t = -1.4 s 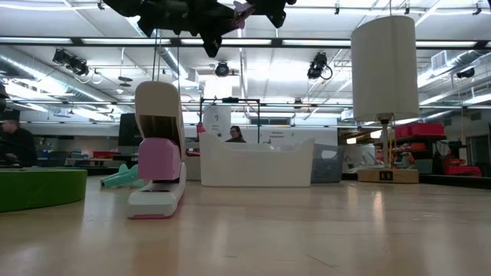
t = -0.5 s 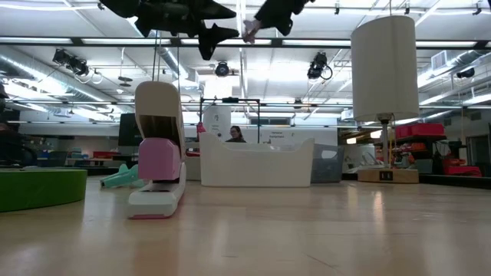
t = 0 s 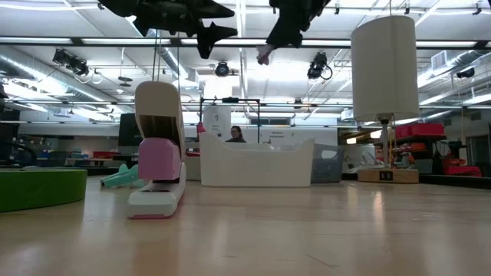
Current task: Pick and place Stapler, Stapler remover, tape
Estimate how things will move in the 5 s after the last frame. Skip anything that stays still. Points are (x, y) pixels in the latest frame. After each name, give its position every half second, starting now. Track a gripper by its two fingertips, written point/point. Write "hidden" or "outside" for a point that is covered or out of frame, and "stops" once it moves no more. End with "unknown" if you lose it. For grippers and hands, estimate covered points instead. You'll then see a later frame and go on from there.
pink staple remover: (265, 54) (276, 88) (286, 121) (292, 142) hidden hidden hidden hidden hidden hidden hidden
robot's left gripper: (237, 31)/(233, 14) (237, 31)/(233, 14) (237, 31)/(234, 15) (237, 32)/(234, 15) (237, 32)/(234, 16) (225, 55)/(224, 38) (183, 96)/(187, 81) (148, 111)/(159, 100) (135, 134)/(147, 129) (118, 151)/(127, 148) (112, 168)/(123, 165)
robot's right gripper: (267, 43)/(267, 48) (278, 84)/(280, 87) (293, 130)/(295, 131) (291, 134)/(294, 134) (289, 133)/(296, 134) (288, 88)/(296, 92) (290, 62)/(296, 68) (285, 57)/(291, 64) stops

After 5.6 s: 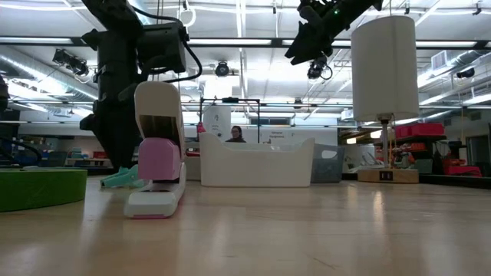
teal staple remover: (124, 177) (124, 177) (123, 177) (148, 146) (174, 115) (196, 90) (210, 78) (222, 67) (231, 57) (235, 51) (239, 46)
robot's left gripper: (121, 168)/(128, 166) (124, 167)/(125, 166) (124, 166)/(124, 166) (141, 148)/(141, 148) (162, 114)/(162, 114) (192, 82)/(192, 82) (204, 73)/(204, 73) (217, 60)/(217, 60) (223, 53)/(223, 53) (226, 48)/(226, 48) (230, 42)/(230, 42)
robot's right gripper: (285, 57)/(291, 63) (285, 57)/(291, 63) (285, 57)/(291, 63) (285, 57)/(291, 63) (285, 57)/(291, 63) (284, 56)/(290, 63) (292, 53)/(298, 57) (304, 25)/(310, 30) stops

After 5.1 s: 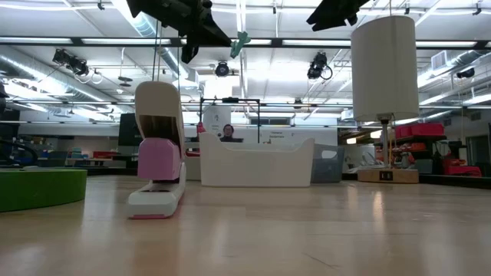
teal staple remover: (240, 44) (254, 54) (263, 67) (258, 76) (249, 94) (263, 105) (272, 94) (278, 97) (278, 104) (281, 118) hidden
robot's left gripper: (230, 42)/(230, 42) (244, 52)/(244, 52) (253, 64)/(253, 64) (248, 72)/(248, 72) (242, 88)/(242, 88) (256, 99)/(256, 99) (263, 89)/(263, 89) (270, 88)/(270, 88) (270, 97)/(270, 97) (273, 112)/(273, 112) (272, 115)/(275, 113)

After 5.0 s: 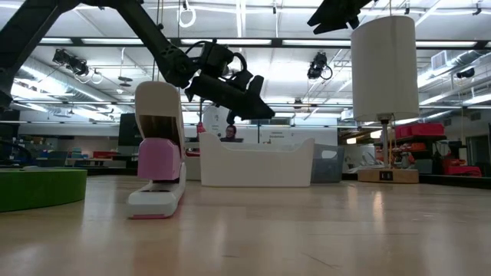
robot's left gripper: (272, 115)/(275, 113) (267, 104)/(272, 97) (233, 89)/(234, 83) (214, 79)/(208, 68) (201, 79)/(182, 64) (197, 65)/(175, 48) (200, 73)/(169, 64) (198, 69)/(161, 62) (212, 67)/(173, 63) (211, 89)/(169, 85) (203, 103)/(150, 101)
robot's right gripper: (307, 25)/(313, 32) (307, 25)/(313, 32) (307, 25)/(313, 32) (307, 25)/(313, 33) (307, 25)/(313, 33) (308, 26)/(314, 33) (313, 34)/(319, 41) (313, 34)/(318, 41) (314, 35)/(318, 40) (313, 32)/(316, 39) (312, 31)/(317, 39)

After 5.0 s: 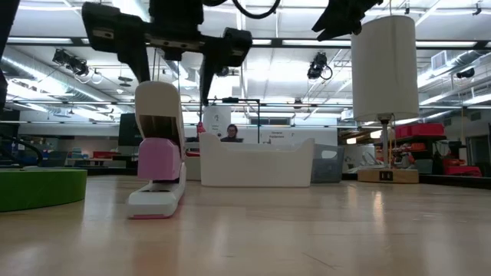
pink and white stapler: (159, 151) (158, 151) (156, 150) (150, 149) (158, 149) (209, 116) (244, 67) (245, 73) (225, 95) (218, 107) (218, 124)
robot's left gripper: (203, 103)/(150, 101) (196, 124)/(137, 123) (187, 145)/(128, 145) (183, 168)/(128, 171) (174, 168)/(141, 170) (201, 145)/(172, 145) (232, 92)/(212, 88) (237, 82)/(228, 80) (216, 102)/(214, 101) (214, 105)/(220, 100) (214, 126)/(222, 120)
robot's right gripper: (312, 31)/(317, 39) (311, 30)/(317, 39) (311, 30)/(316, 39) (311, 29)/(316, 39) (310, 29)/(316, 39) (311, 29)/(316, 39) (311, 30)/(316, 39) (315, 35)/(320, 43) (321, 32)/(325, 40) stops

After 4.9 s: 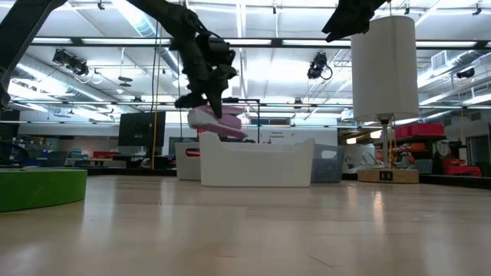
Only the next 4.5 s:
pink and white stapler: (217, 123) (221, 129) (220, 134) (219, 139) stops
robot's left gripper: (211, 123)/(219, 117) (214, 130)/(224, 124) (215, 135)/(225, 130) (214, 138)/(226, 133) (217, 128)/(235, 119) (227, 95)/(242, 85) (220, 76)/(228, 66) (200, 40)/(198, 23) (185, 9)/outside (159, 36)/(136, 11)

